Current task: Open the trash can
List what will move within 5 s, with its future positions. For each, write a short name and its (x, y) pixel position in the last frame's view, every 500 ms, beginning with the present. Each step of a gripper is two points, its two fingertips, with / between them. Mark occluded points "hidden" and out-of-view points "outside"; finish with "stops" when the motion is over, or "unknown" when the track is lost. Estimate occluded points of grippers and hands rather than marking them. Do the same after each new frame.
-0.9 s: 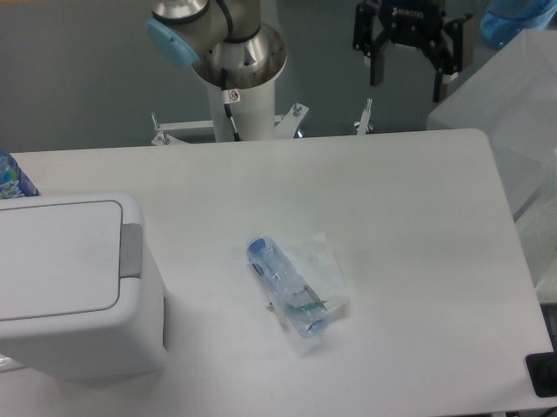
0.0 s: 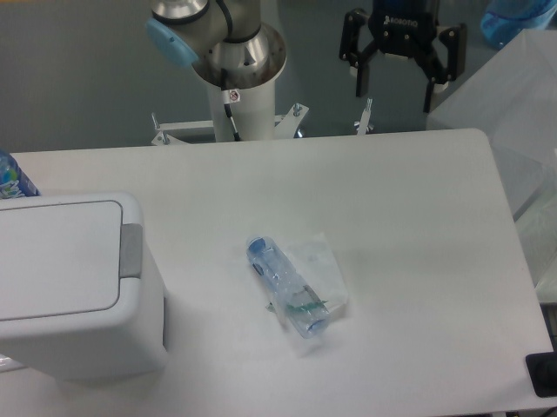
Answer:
gripper: (429, 108)/(365, 95) (403, 131)/(334, 122) (338, 182)/(266, 173) (288, 222)/(217, 215) (245, 239)/(175, 230) (222, 250)/(153, 242) (207, 257)/(138, 249) (204, 262)/(136, 254) (205, 263)/(137, 255) (211, 263)/(144, 257) (211, 263)/(140, 256)

